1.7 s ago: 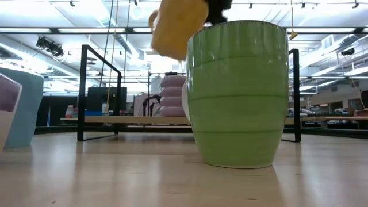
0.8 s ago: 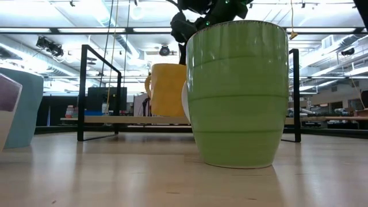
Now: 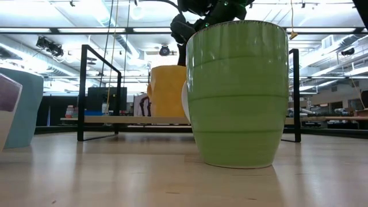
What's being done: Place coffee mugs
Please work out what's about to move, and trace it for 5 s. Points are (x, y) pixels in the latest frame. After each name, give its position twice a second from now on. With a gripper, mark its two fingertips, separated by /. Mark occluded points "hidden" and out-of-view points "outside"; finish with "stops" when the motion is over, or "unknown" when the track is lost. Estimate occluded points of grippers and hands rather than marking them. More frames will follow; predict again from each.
yellow mug: (171, 91) (171, 91) (171, 91) (171, 91) (171, 91) (171, 91) (171, 91) (169, 91) (166, 91) (156, 85) (144, 72)
robot's left gripper: outside outside outside outside (184, 42)/(190, 39) (188, 64)/(195, 62) (186, 77)/(192, 77) (183, 79)/(184, 79) (173, 77)/(174, 77) (158, 73)/(159, 73) (159, 58)/(160, 58)
robot's right gripper: (177, 77)/(180, 79) (176, 69)/(180, 73) (210, 3)/(210, 11) outside outside outside outside outside stops

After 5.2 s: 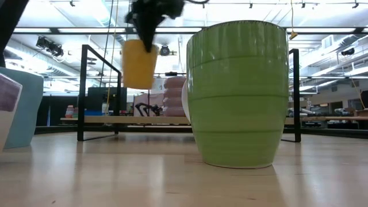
yellow mug: (139, 64) (136, 83) (143, 95) stops
robot's left gripper: (146, 52)/(147, 52) (146, 69)/(147, 69) (153, 82)/(153, 82) (152, 85)/(154, 85) (152, 85)/(155, 85) (151, 85)/(158, 85) (152, 83)/(159, 81) (151, 54)/(157, 48) outside (26, 17)/(29, 4) (16, 49)/(21, 49)

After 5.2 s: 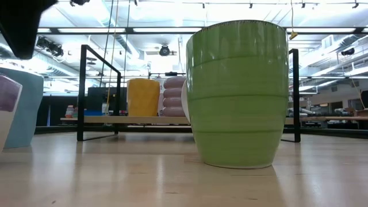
light blue mug: (9, 108) (9, 108) (16, 106) (25, 105) (46, 92) (92, 62) (138, 32) (172, 53) (186, 66) (194, 82) (197, 88)
robot's left gripper: (21, 59)/(26, 61) (28, 84)/(32, 92) (33, 87)/(37, 95) (35, 89)/(37, 92) (32, 88)/(32, 89) (57, 38)/(58, 38) (156, 2)/(158, 1) (188, 35)/(190, 35) (200, 47)/(202, 46) (210, 62)/(212, 61) (210, 69)/(213, 68)

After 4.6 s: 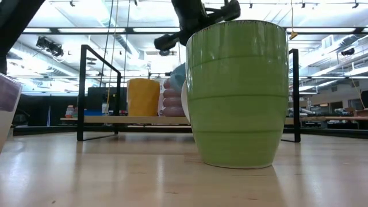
light blue mug: (195, 86) (198, 88) (200, 91) (202, 93) stops
robot's left gripper: (210, 66)/(213, 65) (211, 70)/(213, 69) (211, 70)/(214, 69) (211, 70)/(216, 68) (215, 68)/(223, 65) (214, 61)/(222, 57) (197, 24)/(204, 16) (210, 8)/outside (251, 25)/(250, 19) (251, 49)/(249, 43) (250, 64)/(248, 59)

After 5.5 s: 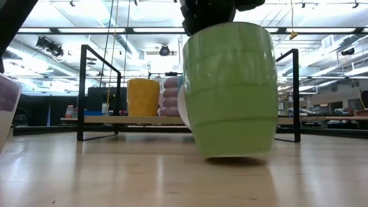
light green and white mug: (230, 90) (227, 94) (179, 98) (142, 101) (139, 102) (139, 102) (139, 102) (139, 102) (139, 102) (139, 102) (140, 96)
robot's left gripper: (232, 76)/(231, 75) (200, 85)/(201, 84) (169, 77)/(170, 76) (127, 74)/(129, 74) (127, 71)/(134, 70) (148, 36)/(151, 26) (148, 31)/(146, 22) (142, 38)/(138, 30) (137, 84)/(133, 83) (139, 93)/(137, 92) (144, 91)/(143, 91)

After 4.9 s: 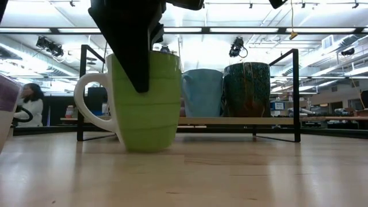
light blue mug: (202, 93) (202, 93) (202, 93) (202, 93) (202, 93) (204, 93) (206, 93) (208, 93) (210, 93) stops
light green and white mug: (139, 101) (142, 75) (160, 35) (155, 39) (154, 55) (157, 65) (162, 72) (167, 79) (169, 82) (170, 86) (169, 89)
robot's left gripper: (145, 91)/(144, 91) (148, 63)/(147, 61) (166, 21)/(166, 20) (161, 30)/(162, 29) (168, 44)/(168, 44) (158, 68)/(159, 68) (173, 74)/(173, 74) (177, 74)/(178, 73) (180, 74)/(182, 73) (180, 80)/(182, 80) (180, 81)/(183, 80)

